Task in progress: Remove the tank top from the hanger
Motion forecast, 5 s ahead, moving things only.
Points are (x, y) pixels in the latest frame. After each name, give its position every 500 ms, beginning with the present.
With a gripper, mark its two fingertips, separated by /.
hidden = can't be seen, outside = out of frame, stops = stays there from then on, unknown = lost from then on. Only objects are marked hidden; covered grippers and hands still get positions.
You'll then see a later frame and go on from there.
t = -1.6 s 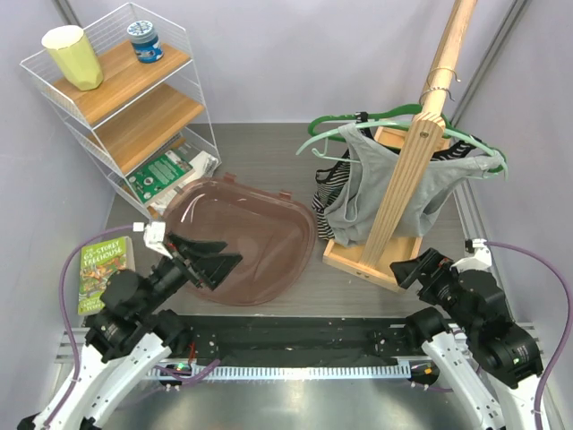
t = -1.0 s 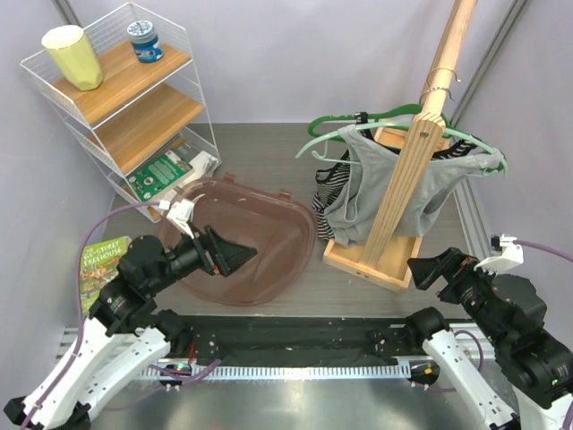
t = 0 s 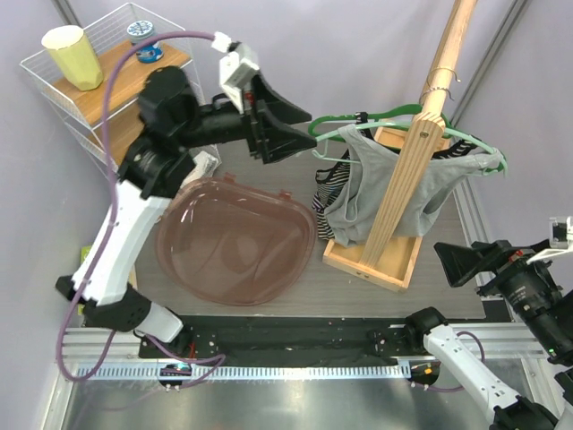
gray tank top: (400, 186) (401, 186) (402, 186) (404, 187) (403, 185) (401, 183) (397, 181) (353, 180) (312, 194) (270, 180) (254, 185)
mint green hanger: (403, 140) (404, 140) (404, 140) (407, 141) (408, 137) (403, 131) (393, 127) (339, 130) (281, 155) (224, 137) (205, 141)
robot's left gripper: (310, 118)/(316, 139) (336, 113)/(338, 125) (352, 119)/(352, 123) (358, 134)/(357, 139) (368, 145)/(368, 146) (367, 142)/(368, 143) (352, 133)/(352, 133) (296, 141)/(296, 143) (245, 178)/(245, 180) (187, 166)/(189, 168) (144, 185)/(147, 186)
robot's right gripper: (437, 240)/(471, 240) (448, 259)/(479, 254) (450, 263)/(481, 258) (448, 265)/(479, 260) (447, 270)/(477, 263) (442, 273)/(473, 265) (439, 269)/(470, 262) (435, 263)/(467, 256) (401, 263)/(425, 240) (367, 240)/(378, 214) (343, 213)/(348, 191)

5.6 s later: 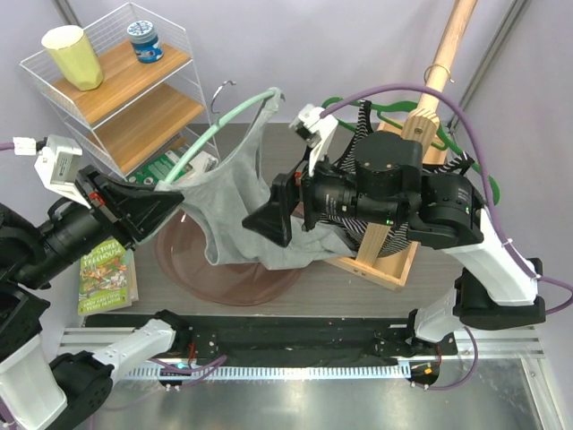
gray tank top: (252, 204) (259, 224) (263, 227) (263, 229) (269, 229) (276, 231) (283, 232) stops
mint green hanger: (209, 162) (218, 190) (222, 193) (221, 196) (231, 198) (242, 205) (253, 212) (262, 219) (256, 219) (260, 209) (273, 192)
robot's left gripper: (181, 188)/(183, 190) (194, 213)/(196, 215) (202, 210)/(203, 211) (202, 213)/(204, 214) (211, 212)/(213, 215) (188, 221)/(199, 244) (215, 236)/(221, 252) (234, 241)/(233, 266) (240, 237)/(239, 247) (230, 232)/(230, 232) (208, 241)/(208, 241)
robot's right gripper: (244, 223)/(269, 193) (234, 174)/(258, 154) (223, 166)/(243, 151) (226, 154)/(243, 142) (239, 148)/(239, 148) (242, 164)/(242, 164) (261, 172)/(261, 172) (260, 174)/(260, 174) (253, 176)/(253, 176) (260, 166)/(260, 166) (283, 148)/(283, 148)

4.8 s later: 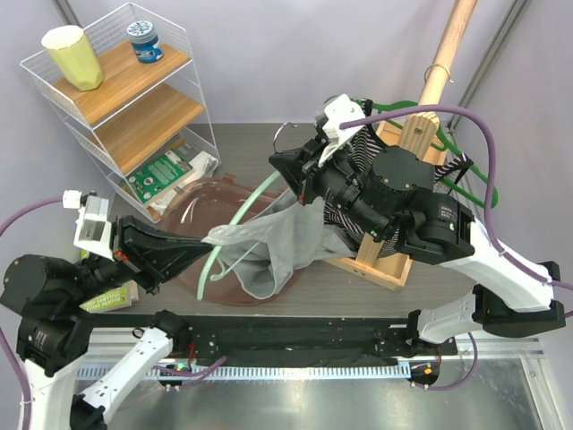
mint green hanger: (268, 199) (277, 185) (294, 176) (295, 170) (289, 163) (275, 168) (267, 204) (270, 239) (276, 269) (278, 280) (272, 280)
robot's left gripper: (213, 239)/(213, 239) (203, 247)/(203, 247) (198, 251)/(198, 251) (193, 253)/(193, 253) (186, 261)/(186, 261) (206, 246)/(206, 246) (229, 231)/(229, 231) (259, 216)/(259, 216) (276, 221)/(277, 224) (254, 218)/(262, 238) (264, 221)/(280, 241)
robot's right gripper: (274, 155)/(274, 155) (293, 141)/(293, 141) (315, 135)/(315, 135) (317, 131)/(317, 131) (306, 123)/(306, 123) (291, 121)/(291, 121) (255, 164)/(255, 164) (254, 210)/(254, 210) (254, 234)/(254, 234) (255, 237)/(255, 237) (250, 234)/(250, 234)

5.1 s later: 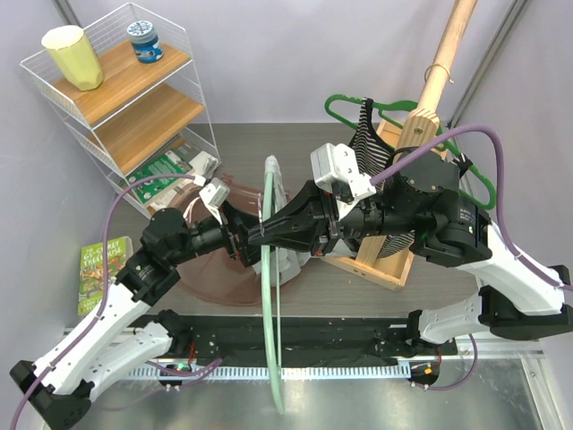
gray tank top: (288, 236) (287, 236) (283, 234) (269, 193) (218, 145) (223, 214) (233, 246) (237, 247) stops
mint green hanger: (271, 280) (270, 285) (288, 315) (324, 323) (351, 330) (330, 325) (275, 249) (284, 203) (282, 205) (285, 202) (276, 202)
robot's left gripper: (264, 221)/(280, 241) (283, 223)/(293, 233) (274, 209)/(274, 209) (244, 138)/(245, 138) (204, 81)/(204, 81) (225, 184)/(226, 184) (200, 200)/(232, 200) (162, 178)/(193, 185) (227, 171)/(241, 197) (228, 211)/(236, 229) (230, 229)/(232, 231)
robot's right gripper: (249, 235)/(249, 235) (247, 236)/(247, 236) (288, 218)/(288, 218) (311, 239)/(311, 239) (332, 251)/(332, 251) (311, 240)/(311, 240) (278, 198)/(278, 198) (296, 163)/(296, 163) (291, 166)/(291, 166) (296, 164)/(296, 164) (288, 164)/(288, 164)

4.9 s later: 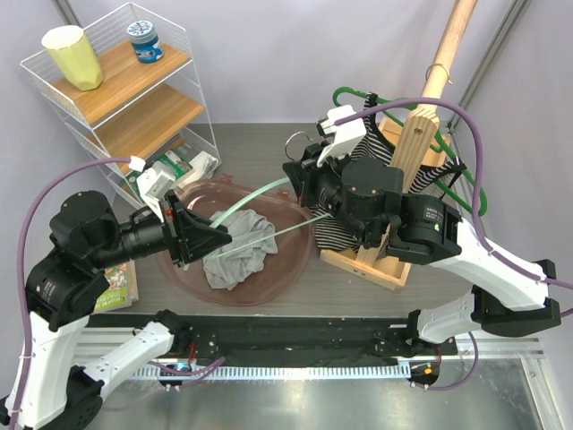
mint green hanger: (279, 202) (260, 198) (222, 156) (261, 74) (340, 41) (400, 67) (421, 79) (429, 86) (430, 90) (424, 84) (430, 90)
black and white striped tank top: (378, 188) (378, 188) (378, 188) (378, 188) (378, 188) (380, 191) (384, 197) (385, 202) stops
dark green hanger: (413, 138) (413, 138) (413, 138) (413, 138) (413, 138) (417, 144) (425, 155) (428, 164) (429, 165) (425, 156) (427, 165)
robot's left gripper: (229, 229)/(233, 234) (211, 223)/(212, 224) (199, 177)/(202, 178) (239, 80)/(241, 80) (291, 56)/(292, 57) (335, 82)/(335, 84) (350, 90)/(350, 92) (360, 98)/(360, 99) (357, 100)/(356, 101) (351, 91)/(351, 93) (357, 98)/(357, 100)
robot's right gripper: (288, 164)/(288, 164) (281, 168)/(296, 162) (313, 182)/(327, 163) (432, 193)/(427, 169) (432, 203)/(428, 179) (430, 183)/(431, 169) (496, 142)/(498, 142) (489, 141)/(494, 143) (490, 142)/(497, 143) (470, 141)/(481, 141) (473, 131)/(492, 137)

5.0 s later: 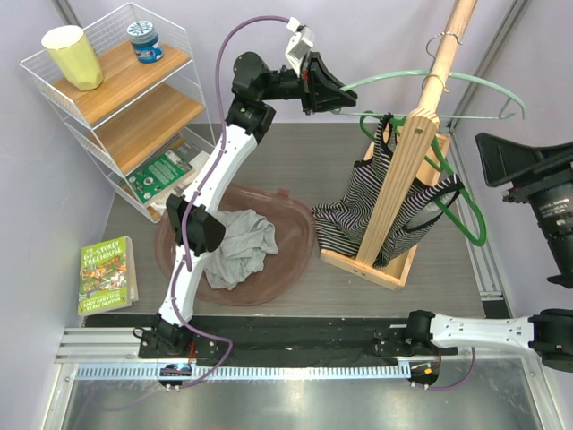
mint green hanger: (430, 90) (429, 90) (427, 90) (425, 89) (417, 79) (415, 84) (420, 99) (407, 106) stops
robot's left gripper: (357, 98)/(357, 100) (356, 99)/(355, 101) (355, 101)/(354, 103) (355, 102)/(354, 104) (349, 88)/(349, 90) (349, 90)/(349, 93) (352, 100)/(352, 105) (333, 75)/(338, 106) (274, 66)/(283, 88) (334, 104)/(334, 104) (336, 95)/(336, 95)
robot's right gripper: (472, 133)/(490, 138) (439, 115)/(468, 115) (494, 118)/(523, 127) (519, 112)/(543, 123) (496, 111)/(521, 119) (480, 113)/(506, 120) (469, 116)/(496, 122) (479, 120)/(503, 126) (470, 131)/(493, 135) (459, 138)/(481, 141) (450, 143)/(473, 145)

